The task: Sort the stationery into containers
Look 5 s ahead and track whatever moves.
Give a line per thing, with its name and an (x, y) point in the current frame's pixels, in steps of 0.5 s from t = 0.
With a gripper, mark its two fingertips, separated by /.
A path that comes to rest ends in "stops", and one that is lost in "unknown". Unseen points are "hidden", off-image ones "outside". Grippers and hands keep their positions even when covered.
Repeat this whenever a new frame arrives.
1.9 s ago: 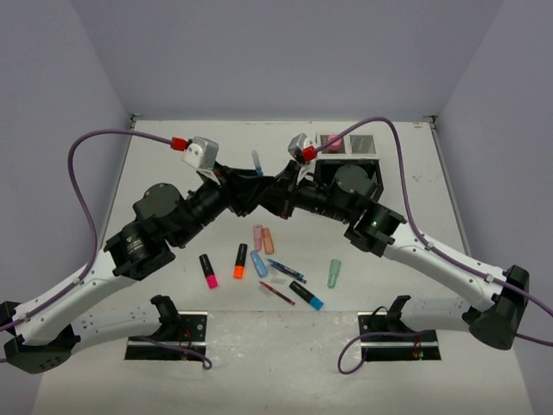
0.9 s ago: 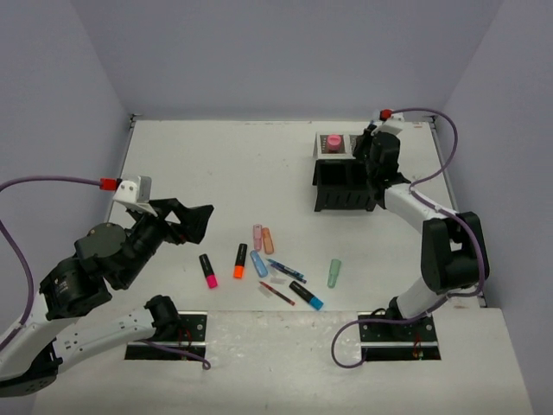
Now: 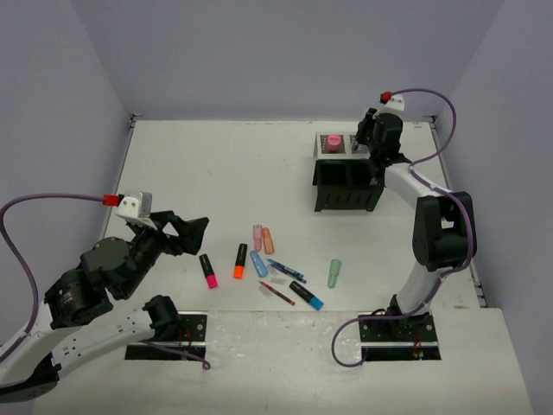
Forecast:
light blue pen: (286, 268) (286, 268) (286, 268) (286, 268) (286, 267) (287, 266) (287, 265) (288, 265) (295, 247) (321, 221) (323, 221)
pale orange mini highlighter: (268, 240) (268, 240) (268, 240) (268, 240) (268, 240) (268, 240) (268, 240) (273, 222) stops
robot's left gripper: (175, 211)/(207, 218) (158, 209)/(191, 214) (187, 217)/(222, 215) (174, 212)/(207, 205) (175, 216)/(208, 210) (177, 216)/(210, 211) (179, 215)/(212, 211) (181, 215)/(213, 211) (207, 226)/(238, 222) (261, 256)/(280, 251) (266, 263)/(277, 258)
robot's right gripper: (360, 124)/(364, 125) (358, 126)/(366, 127) (315, 139)/(332, 136) (293, 247)/(301, 240) (289, 263)/(295, 257) (285, 267)/(290, 262) (286, 268)/(290, 264) (287, 265)/(288, 263) (294, 241)/(295, 240) (323, 226)/(325, 225) (323, 225)/(325, 224)

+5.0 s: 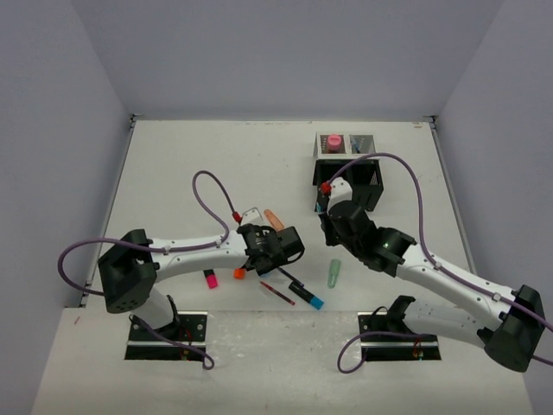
light blue pen: (323, 221) (323, 223) (321, 226) (319, 229) (311, 231) (300, 235) (262, 243) (255, 232) (256, 226) stops
clear pen cap: (272, 271) hidden hidden hidden hidden hidden (239, 184) (248, 187) (250, 188) (252, 190) (247, 188)
robot's left gripper: (266, 264)/(277, 258) (271, 268)/(276, 265) (271, 271)/(276, 268) (267, 272)/(271, 269) (270, 268)/(272, 266) (255, 221)/(257, 220) (241, 188)/(243, 189) (248, 190)/(250, 191) (249, 191)/(252, 192) (253, 193)/(255, 194) (246, 190)/(248, 191)
robot's right gripper: (323, 225)/(325, 224) (322, 225)/(324, 224) (321, 227)/(323, 227) (319, 229)/(321, 228) (316, 231)/(317, 230) (299, 234)/(300, 233) (259, 247)/(260, 245) (254, 235)/(255, 233) (255, 227)/(256, 226) stops

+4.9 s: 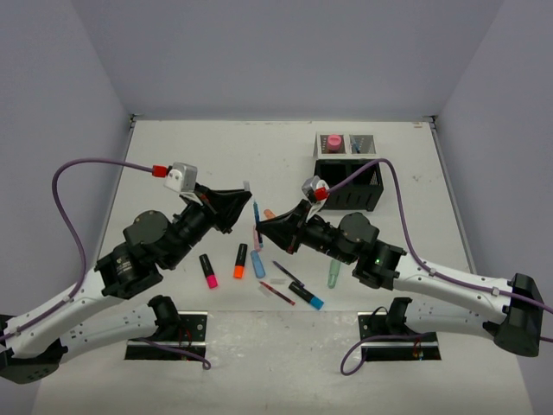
light blue pen: (257, 223) (256, 226) (255, 225) (255, 223) (255, 220) (256, 215) stops
robot's left gripper: (247, 191)/(249, 191) (247, 190)/(250, 191) (249, 191)/(251, 192) (251, 196)/(253, 197) (252, 196)/(253, 196) (254, 192)/(256, 193) (254, 193)/(259, 195) (259, 197)/(260, 198) (263, 200)/(264, 201) (244, 176)/(268, 200) (237, 167)/(255, 180)
robot's right gripper: (257, 226)/(258, 224) (256, 228)/(256, 227) (255, 229)/(256, 227) (254, 226)/(255, 225) (254, 221)/(256, 219) (256, 217)/(257, 215) (254, 213)/(255, 211) (254, 212)/(255, 210) (246, 216)/(247, 213) stops

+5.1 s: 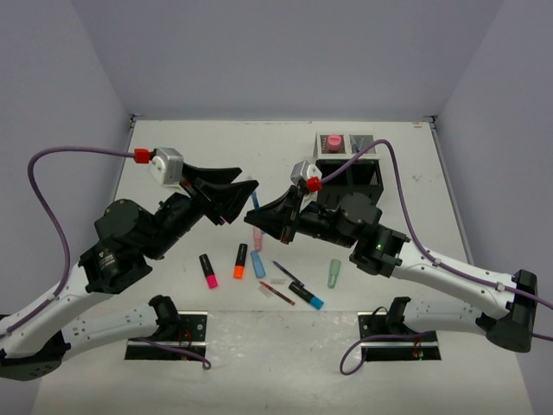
light blue pen: (257, 211) (257, 211) (256, 204) (253, 190) (264, 204) (295, 251) (306, 262) (300, 257) (293, 253) (289, 253) (288, 246)
clear pen cap: (251, 183) (251, 183) hidden hidden (255, 178) (286, 234) (297, 248) (290, 242) (282, 238) (276, 238) (273, 231)
robot's left gripper: (242, 169)/(257, 180) (255, 174)/(260, 178) (256, 175)/(259, 177) (254, 159)/(256, 160) (238, 168)/(263, 189) (256, 189)/(257, 243) (298, 232)/(290, 256) (300, 240)/(293, 258) (301, 235)/(294, 256) (294, 241)/(293, 245) (295, 225)/(294, 229)
robot's right gripper: (245, 216)/(246, 214) (245, 216)/(246, 214) (245, 210)/(246, 208) (235, 169)/(236, 167) (244, 197)/(245, 195) (286, 265)/(285, 263) (296, 277)/(294, 275) (289, 269)/(288, 267) (282, 263)/(280, 261) (280, 264)/(279, 262) (277, 251)/(276, 249)

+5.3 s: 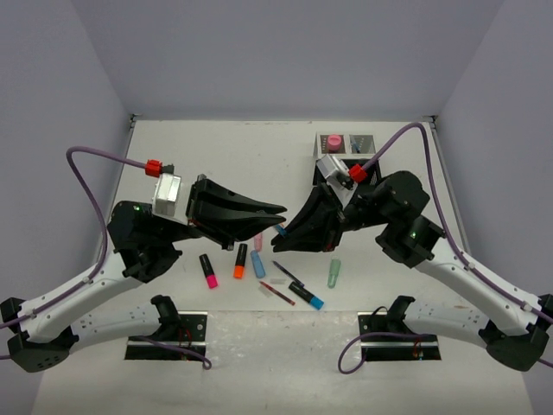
light blue pen: (287, 236) (276, 224) (288, 206) (321, 178) (354, 149) (367, 136) (362, 142) stops
clear pen cap: (271, 220) (280, 207) (283, 201) hidden hidden hidden hidden hidden (369, 140) stops
robot's left gripper: (289, 216)/(289, 219) (307, 200)/(307, 203) (292, 182)/(293, 183) (217, 130)/(250, 144) (198, 185)/(231, 198) (202, 206)/(233, 221) (202, 212)/(233, 226) (181, 211)/(216, 212) (173, 221)/(208, 218) (175, 223)/(210, 220) (177, 223)/(212, 221)
robot's right gripper: (273, 243)/(272, 240) (260, 237)/(259, 235) (258, 222)/(258, 221) (267, 200)/(268, 199) (371, 146)/(372, 146) (367, 130)/(370, 131) (357, 132)/(370, 133) (358, 115)/(372, 116) (286, 240)/(294, 235) (287, 271)/(291, 268) (287, 275)/(290, 272)

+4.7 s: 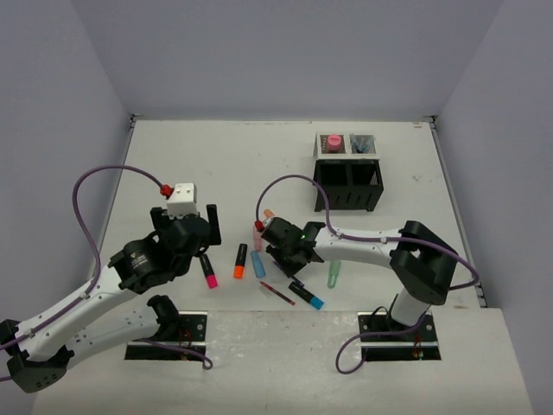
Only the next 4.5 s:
dark blue pen: (288, 274) (289, 271) (305, 237) (325, 235) (327, 241) (325, 242) (320, 245) (308, 249) (271, 258) (257, 245)
clear pen cap: (264, 290) (264, 290) (264, 290) (264, 290) hidden hidden hidden hidden (243, 216) (245, 196)
robot's left gripper: (178, 223)/(213, 222) (178, 223)/(213, 221) (204, 239)/(233, 229) (243, 290)/(267, 280) (254, 294)/(268, 288) (257, 294)/(265, 289) (261, 291)/(264, 289) (247, 277)/(248, 276) (243, 215)/(245, 214) (246, 198)/(248, 198)
robot's right gripper: (286, 273)/(289, 270) (288, 270)/(290, 269) (304, 235)/(306, 234) (327, 238)/(328, 237) (326, 241)/(327, 240) (324, 242)/(326, 241) (322, 243)/(324, 243) (308, 248)/(309, 248) (268, 259)/(268, 258) (255, 247)/(256, 245)

